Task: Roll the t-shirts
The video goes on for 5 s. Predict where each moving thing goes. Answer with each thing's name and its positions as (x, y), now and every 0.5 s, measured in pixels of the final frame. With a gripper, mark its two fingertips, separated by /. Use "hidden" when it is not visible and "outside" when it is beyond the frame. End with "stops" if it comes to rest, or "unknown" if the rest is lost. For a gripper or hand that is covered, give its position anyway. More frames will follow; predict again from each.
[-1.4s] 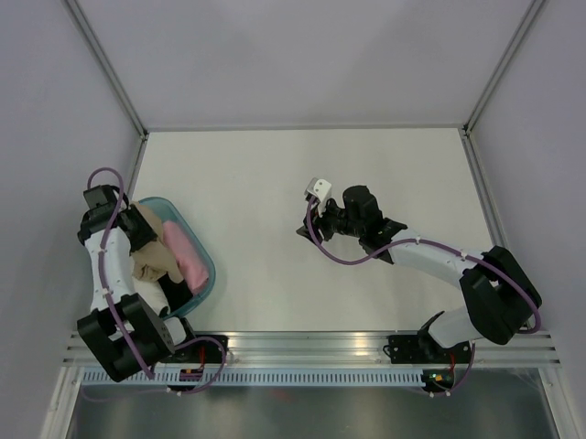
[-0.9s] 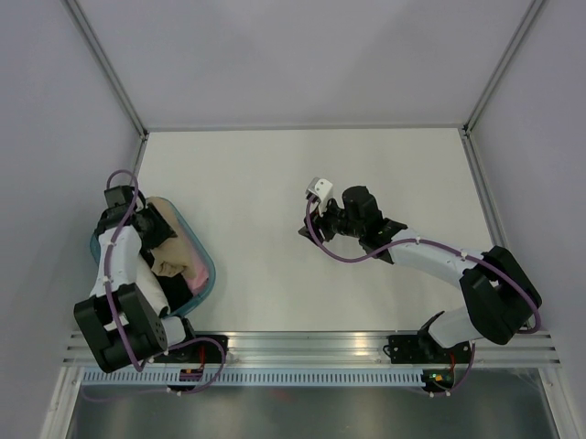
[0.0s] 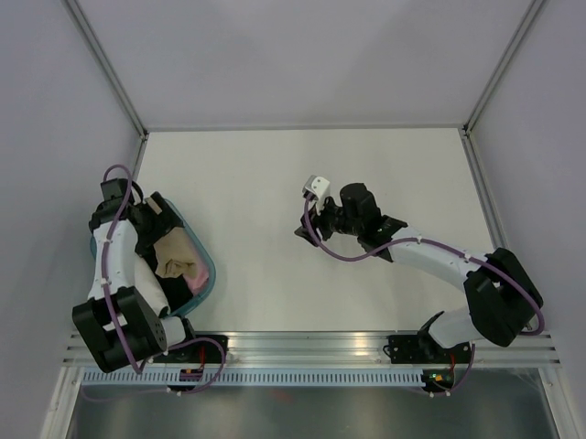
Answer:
robot's left gripper: (160, 246)/(182, 226) (131, 221)/(159, 204) (126, 213)/(152, 203) (135, 215)/(159, 205) (136, 213)/(160, 204) (142, 217)/(167, 210) (153, 262)/(170, 260) (158, 284)/(179, 288) (172, 278)/(178, 280) (183, 281)/(183, 281) (183, 288)/(193, 294)
robot's right gripper: (295, 232)/(305, 215) (222, 231)/(228, 213) (163, 265)/(171, 246) (178, 260)/(179, 258) (185, 271)/(190, 263) (176, 270)/(187, 252) (199, 248)/(208, 240) (200, 258)/(207, 253) (199, 260)/(201, 258) stops

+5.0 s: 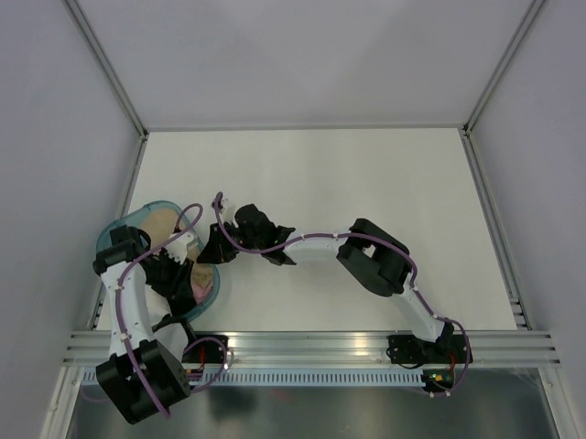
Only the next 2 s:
robot's left gripper: (183, 287)/(192, 293) (168, 246)/(180, 255) (183, 256)/(195, 264) (128, 217)/(151, 217) (76, 234)/(103, 226)
robot's right gripper: (199, 260)/(201, 259) (202, 250)/(206, 248) (233, 197)/(238, 194) (323, 158)/(351, 154) (381, 156)/(411, 156)

